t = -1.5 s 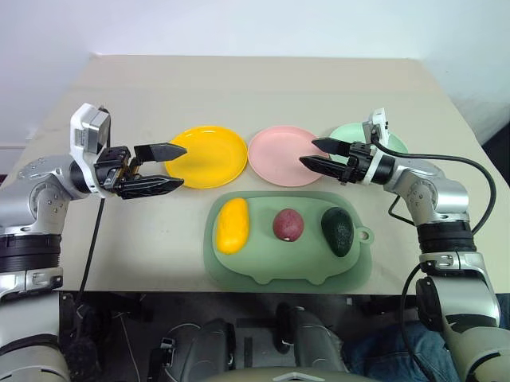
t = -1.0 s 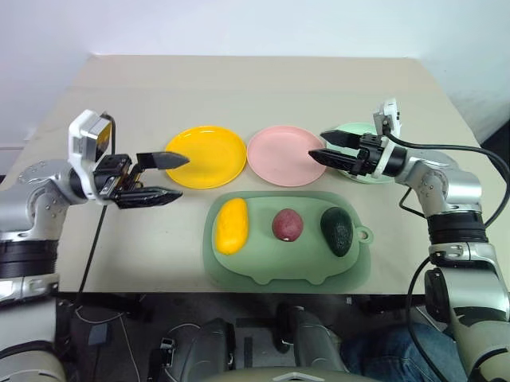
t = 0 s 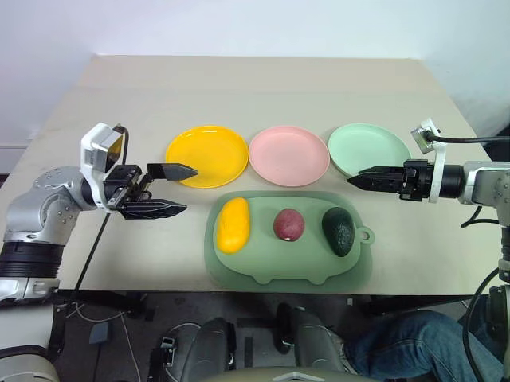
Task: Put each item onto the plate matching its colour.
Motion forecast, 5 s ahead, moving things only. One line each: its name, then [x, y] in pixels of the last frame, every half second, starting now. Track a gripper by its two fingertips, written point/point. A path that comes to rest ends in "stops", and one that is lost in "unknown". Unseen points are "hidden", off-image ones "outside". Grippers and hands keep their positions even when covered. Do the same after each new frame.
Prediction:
dark green avocado: [339, 232] [340, 233] [341, 235] [345, 229] [346, 198] [347, 167] [358, 157] [372, 149] [366, 157] [377, 154] [372, 157]
left gripper: [198, 172]/[187, 207] [201, 169]/[190, 202] [203, 166]/[193, 198] [205, 165]/[195, 195] [204, 164]/[194, 194] [203, 164]/[194, 193] [198, 162]/[189, 193] stops
right gripper: [359, 172]/[347, 180] [358, 187]/[342, 195] [357, 203]/[337, 211] [352, 210]/[330, 219] [351, 190]/[332, 200] [351, 169]/[333, 181] [365, 158]/[343, 167] [379, 144]/[359, 158] [387, 132]/[360, 133] [332, 153]/[315, 161] [300, 196]/[289, 219]

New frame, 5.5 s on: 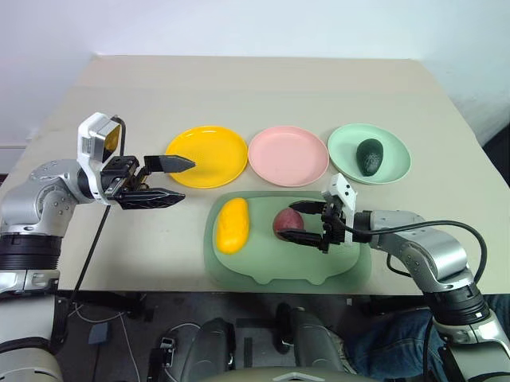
dark red passion fruit: [288, 225] [289, 223] [294, 198] [307, 145] [297, 165] [295, 169] [301, 167] stops
left gripper: [196, 165]/[186, 196] [188, 181]/[175, 218] [177, 187]/[163, 226] [173, 190]/[160, 230] [172, 190]/[158, 230] [177, 182]/[166, 219] [189, 181]/[182, 211] [200, 193]/[200, 212] [207, 204]/[217, 214] [222, 208]/[230, 213] [234, 214]/[243, 219]
right gripper: [288, 205]/[277, 232] [292, 208]/[277, 234] [297, 187]/[282, 208] [312, 136]/[292, 147] [308, 146]/[287, 154] [315, 150]/[298, 162] [326, 171]/[319, 192] [340, 179]/[336, 205] [349, 186]/[347, 216] [344, 185]/[342, 213] [345, 184]/[341, 211]

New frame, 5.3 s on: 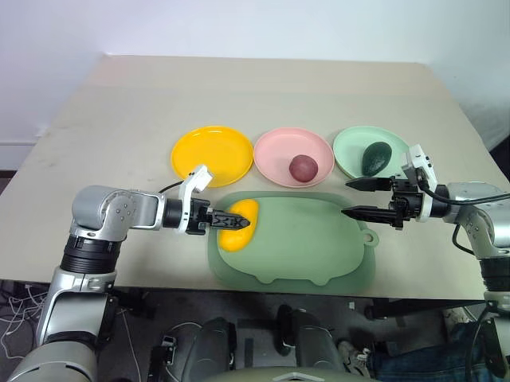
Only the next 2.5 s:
yellow mango: [238, 225] [228, 203] [216, 175] [206, 152] stops
left gripper: [241, 218]/[250, 223] [227, 197]/[240, 201] [210, 170]/[228, 173] [194, 147]/[217, 151] [189, 152]/[202, 168] [195, 174]/[197, 203]
right gripper: [345, 184]/[341, 210] [343, 183]/[339, 209] [341, 181]/[336, 208] [339, 180]/[334, 207] [336, 176]/[331, 202] [325, 173]/[320, 199]

